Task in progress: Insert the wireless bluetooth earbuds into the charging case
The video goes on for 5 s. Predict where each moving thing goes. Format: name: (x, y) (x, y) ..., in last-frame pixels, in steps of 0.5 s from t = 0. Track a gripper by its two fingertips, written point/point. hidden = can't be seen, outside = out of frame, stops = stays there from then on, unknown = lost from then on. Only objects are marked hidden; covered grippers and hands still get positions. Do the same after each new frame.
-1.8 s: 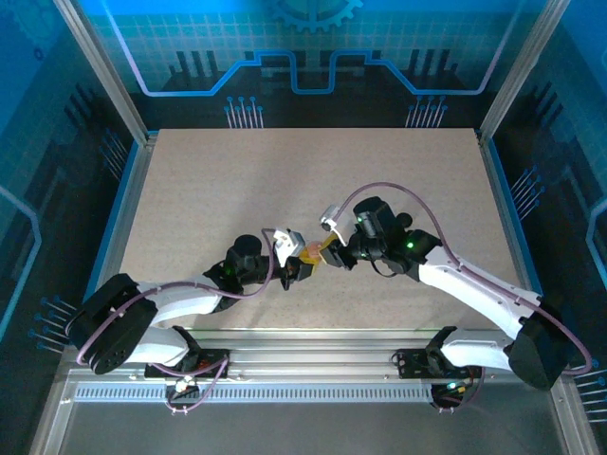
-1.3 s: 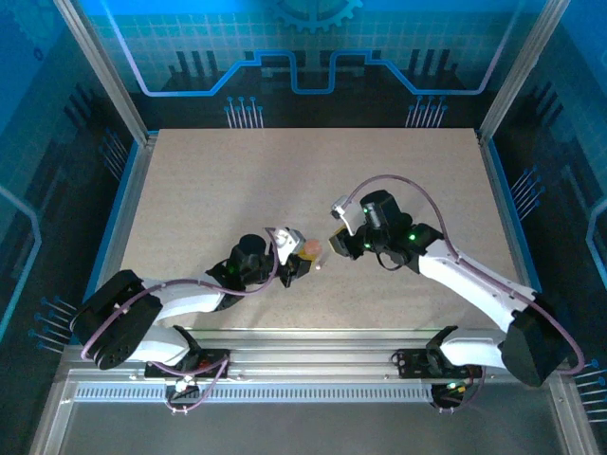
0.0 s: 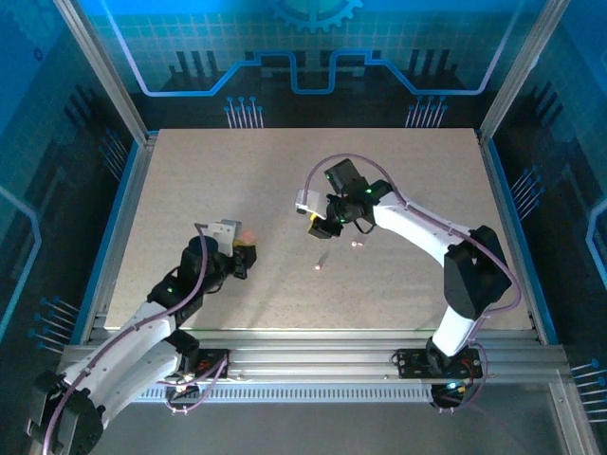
pink charging case: (247, 239) (239, 241) (234, 242) (233, 242) (233, 242) (233, 242) (250, 239) (272, 238) (296, 237) (304, 232) (304, 230)
pink earbud: (318, 267) (318, 267) (318, 267) hidden hidden hidden hidden hidden hidden (310, 227) (305, 227)
robot's left gripper: (249, 244)/(254, 245) (239, 245)/(244, 245) (237, 246)/(242, 247) (236, 247)/(241, 247) (237, 247)/(242, 247) (236, 247)/(241, 247) (246, 245)/(251, 245) (278, 248)/(282, 251) (298, 243)/(302, 246) (307, 236)/(310, 240) (309, 234)/(313, 238)
robot's right gripper: (311, 230)/(313, 221) (310, 253)/(307, 244) (321, 270)/(317, 259) (323, 269)/(318, 259) (318, 265)/(314, 257) (318, 258)/(316, 254) (324, 252)/(324, 248) (322, 237)/(323, 234) (321, 226)/(323, 224) (311, 223)/(314, 220) (308, 223)/(311, 221)

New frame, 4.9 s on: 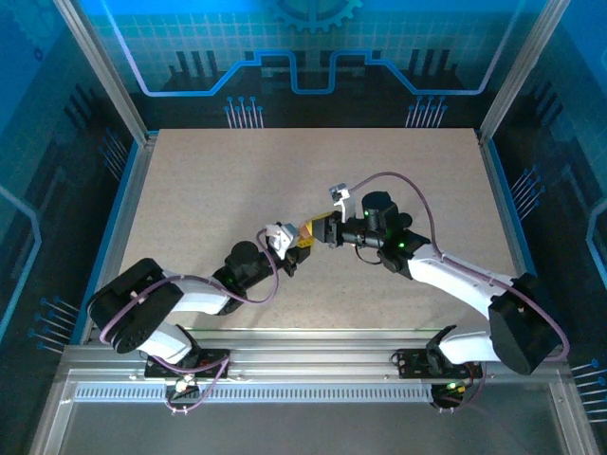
robot's right gripper: (309, 223)/(312, 221) (308, 224)/(311, 222) (308, 223)/(312, 220) (307, 224)/(315, 221) (314, 227)/(326, 224) (317, 233)/(328, 234) (308, 224)/(316, 226) (305, 221)/(313, 222) stops

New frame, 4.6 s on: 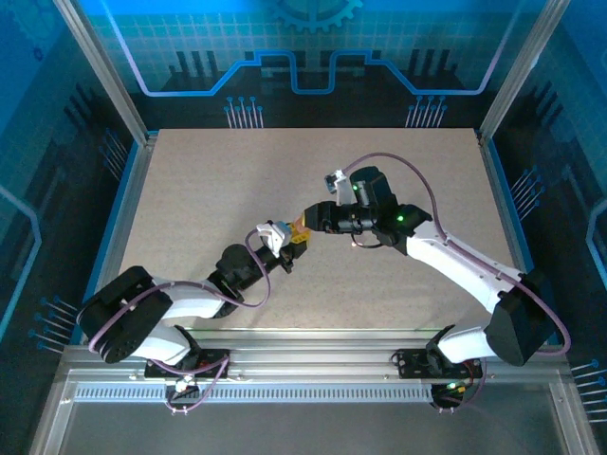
pink charging case: (301, 225) (300, 226) (299, 227) (296, 228) (290, 235) (287, 238) (285, 240) (285, 240) (288, 240) (291, 240) (293, 240)
pink earbud: hidden hidden (302, 227) (299, 228) (293, 235) (290, 238) (288, 240) (288, 240) (291, 240) (293, 240) (296, 240)
robot's left gripper: (305, 227)/(309, 232) (305, 229)/(309, 233) (303, 230)/(307, 234) (299, 232)/(303, 236) (290, 241)/(294, 245) (286, 246)/(290, 250) (285, 246)/(289, 250) (285, 246)/(289, 250) (286, 247)/(290, 251) (288, 247)/(292, 251) (292, 246)/(296, 250)
robot's right gripper: (303, 219)/(310, 220) (302, 221)/(307, 222) (299, 218)/(305, 218) (333, 211)/(342, 210) (347, 224)/(357, 222) (350, 228)/(360, 224) (349, 241)/(359, 233) (351, 248)/(360, 239) (352, 246)/(359, 239) (356, 244)/(360, 239) (362, 242)/(366, 238)

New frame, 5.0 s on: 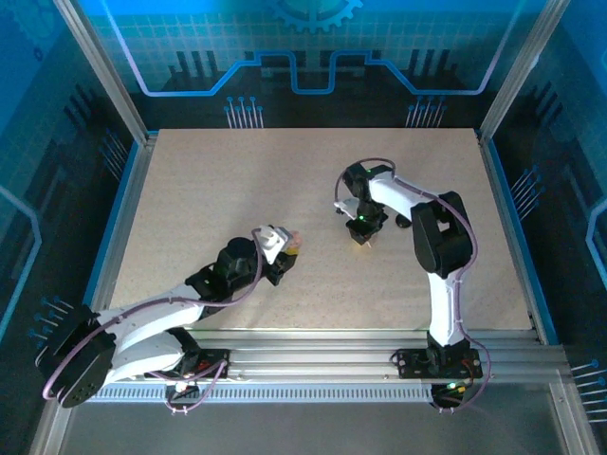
pink charging case: (293, 240) (303, 240) (312, 240) (319, 238) (322, 237) (322, 235) stops
pink earbud: (296, 240) (305, 240) (315, 240) (322, 238) (325, 237) (324, 235) hidden hidden hidden hidden hidden
pink earbud: (367, 244) (360, 244) (355, 244) hidden hidden hidden hidden hidden hidden hidden hidden
robot's left gripper: (292, 246)/(296, 250) (301, 245)/(305, 248) (309, 245)/(313, 249) (318, 244)/(322, 248) (321, 241)/(325, 245) (322, 240)/(326, 244) stops
robot's right gripper: (362, 242)/(366, 238) (357, 240)/(362, 238) (352, 234)/(356, 234) (344, 231)/(350, 231) (335, 227)/(341, 227) (328, 226)/(334, 225) (326, 225)/(332, 224) (325, 224)/(331, 223) (322, 224)/(329, 223) (321, 227)/(328, 226) (324, 232)/(331, 230)

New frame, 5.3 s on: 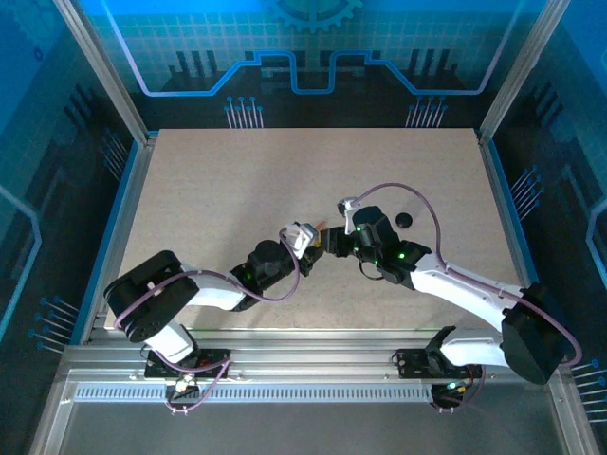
pink charging case: (318, 230) (302, 231) (284, 234) (274, 231) (272, 231) (271, 232) (282, 239) (301, 230) (307, 225) (306, 218) (305, 215)
pink earbud: hidden (304, 231) (287, 234) (277, 231) (275, 231) (274, 232) (285, 239) (303, 230) (310, 225) (309, 218) (308, 215)
robot's left gripper: (320, 235)/(324, 239) (299, 235)/(304, 238) (286, 240)/(290, 243) (273, 236)/(277, 240) (271, 236)/(276, 240) (270, 237)/(275, 241) (280, 243)/(284, 247) (302, 235)/(305, 239) (308, 229)/(311, 233) (309, 222)/(313, 226) (308, 219)/(312, 223)
robot's right gripper: (322, 233)/(331, 231) (327, 229)/(337, 229) (315, 227)/(325, 228) (307, 228)/(316, 228) (308, 230)/(316, 230) (311, 230)/(315, 230) (320, 228)/(324, 228) (323, 211)/(327, 211) (319, 203)/(323, 203) (315, 205)/(319, 205) (313, 206)/(317, 206)

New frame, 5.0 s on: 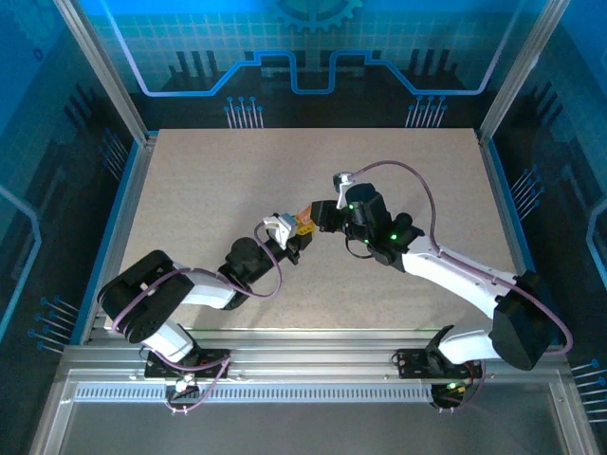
pink charging case: (305, 215) (304, 213) (304, 212) (305, 212) (308, 215) (312, 220) (315, 231) stops
pink earbud: (308, 215) (307, 213) (307, 213) (308, 213) (310, 215) (314, 220) (317, 230) stops
pink earbud: hidden hidden hidden hidden (316, 218) (318, 224) (321, 236) stops
robot's left gripper: (308, 219)/(312, 223) (308, 217)/(312, 221) (308, 217)/(312, 220) (308, 216)/(312, 220) (310, 218)/(314, 222) (313, 224)/(317, 229) (316, 237)/(319, 243) stops
robot's right gripper: (313, 206)/(317, 206) (312, 209)/(317, 209) (308, 211)/(319, 210) (315, 207)/(329, 205) (331, 206)/(350, 202) (336, 221)/(353, 207) (338, 245)/(350, 218) (330, 254)/(342, 222) (323, 250)/(334, 219) (322, 245)/(334, 214) (325, 238)/(339, 210)

